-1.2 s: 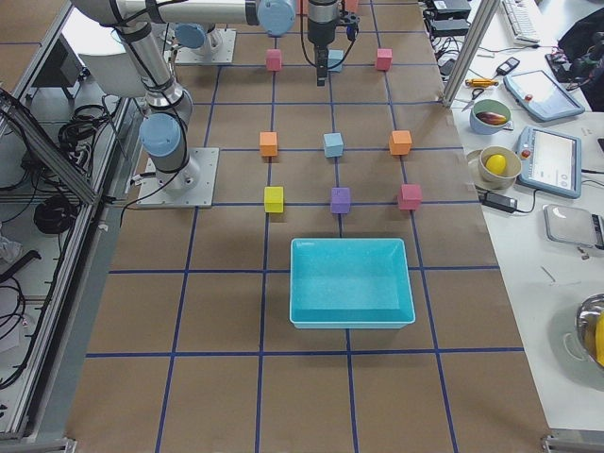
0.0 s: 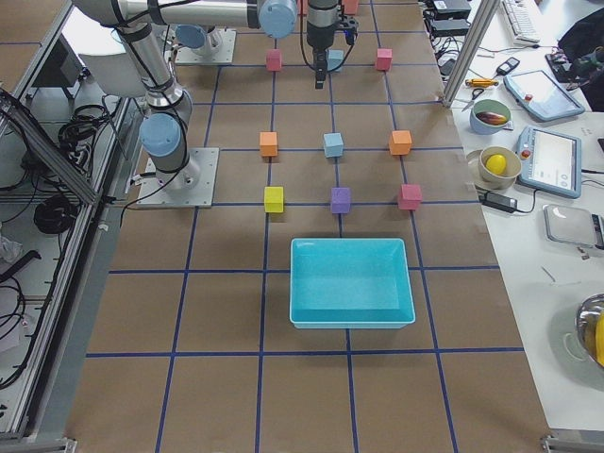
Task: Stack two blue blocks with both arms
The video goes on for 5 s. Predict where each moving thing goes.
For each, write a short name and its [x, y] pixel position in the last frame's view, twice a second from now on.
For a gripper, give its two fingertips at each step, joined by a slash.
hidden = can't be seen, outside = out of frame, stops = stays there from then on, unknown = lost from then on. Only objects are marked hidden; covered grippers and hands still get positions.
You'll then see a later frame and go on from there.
light blue block: [333, 144] [333, 144] [333, 144] [333, 144] [333, 144] [333, 144] [329, 136] [321, 119] [313, 102] [305, 97] [301, 99]
left gripper: [319, 89]/[319, 80] [324, 104]/[324, 96] [329, 120]/[329, 111] [333, 135]/[333, 126] [333, 147]/[333, 136] [334, 151]/[334, 140] [330, 144]/[330, 133] [321, 126]/[321, 116] [312, 108]/[312, 98] [304, 102]/[304, 93] [301, 104]/[301, 94]
right gripper: outside outside outside [339, 46]/[339, 39] [336, 56]/[336, 48] [338, 62]/[338, 53] [340, 63]/[340, 55] [341, 62]/[341, 53] [343, 60]/[343, 52] stops

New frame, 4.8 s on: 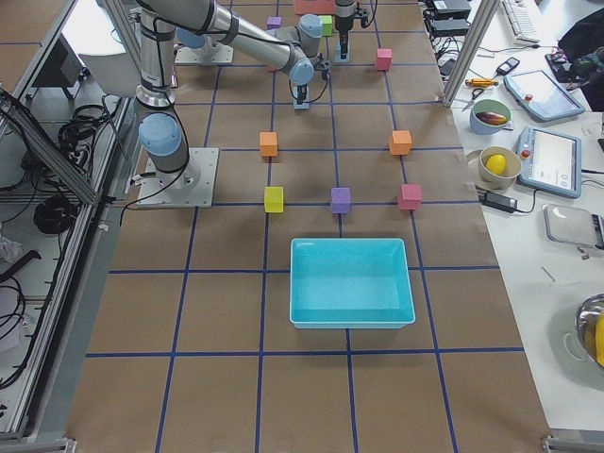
light blue block: [342, 54] [340, 48] [338, 43] hidden hidden hidden [303, 84] stops
left gripper: [300, 104]/[300, 94] [301, 105]/[301, 94] [302, 106]/[302, 94] [320, 95]/[320, 86] [325, 96]/[325, 87] [330, 97]/[330, 88] [333, 97]/[333, 88] [326, 91]/[326, 82] [320, 86]/[320, 77] stops
right gripper: [343, 59]/[343, 50] [342, 54]/[342, 45] [341, 49]/[341, 41] [329, 46]/[329, 38] [321, 62]/[321, 53] [313, 77]/[313, 68] [307, 90]/[307, 80] [307, 91]/[307, 81] [307, 92]/[307, 82] [310, 80]/[310, 70] [313, 65]/[313, 56]

